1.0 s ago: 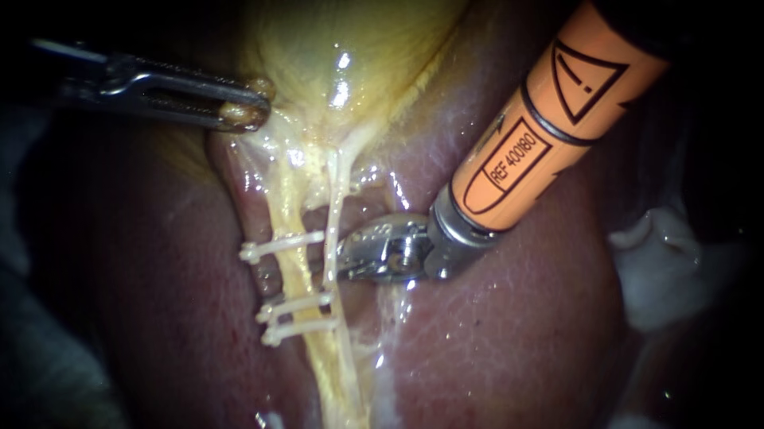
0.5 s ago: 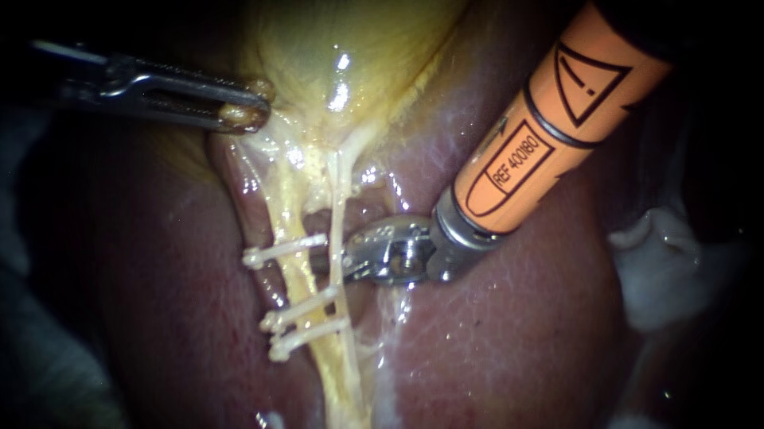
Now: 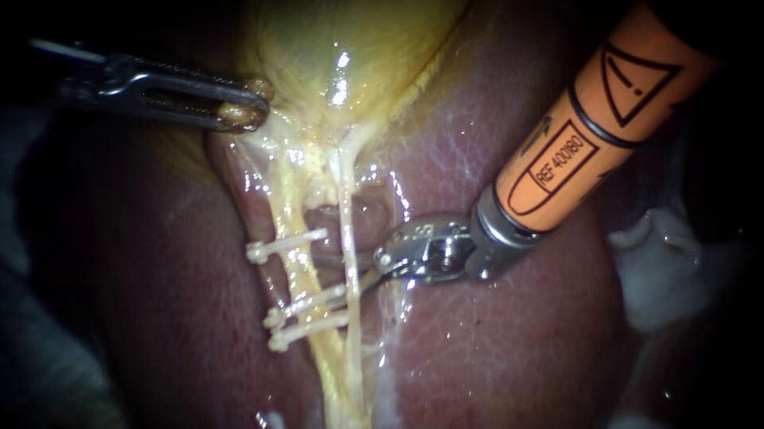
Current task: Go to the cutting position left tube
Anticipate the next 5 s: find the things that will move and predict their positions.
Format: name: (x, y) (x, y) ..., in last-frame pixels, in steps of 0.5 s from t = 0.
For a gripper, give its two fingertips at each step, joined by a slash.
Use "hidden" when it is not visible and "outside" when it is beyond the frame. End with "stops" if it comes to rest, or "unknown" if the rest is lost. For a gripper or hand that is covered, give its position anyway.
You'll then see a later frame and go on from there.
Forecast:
right gripper: (313, 260)/(310, 313) (341, 260)/(347, 315) (372, 254)/(386, 310) (362, 259)/(377, 317) (325, 264)/(335, 327) (309, 259)/(311, 318) (299, 261)/(299, 320) (290, 264)/(287, 321) (281, 265)/(275, 320) (269, 260)/(265, 314) (258, 256)/(255, 308)

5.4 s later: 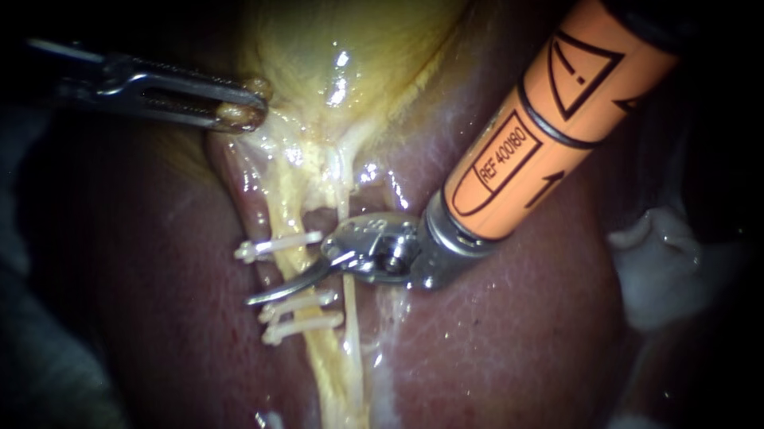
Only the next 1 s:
right gripper: (248, 253)/(247, 303) (225, 262)/(231, 310) (216, 265)/(223, 313)

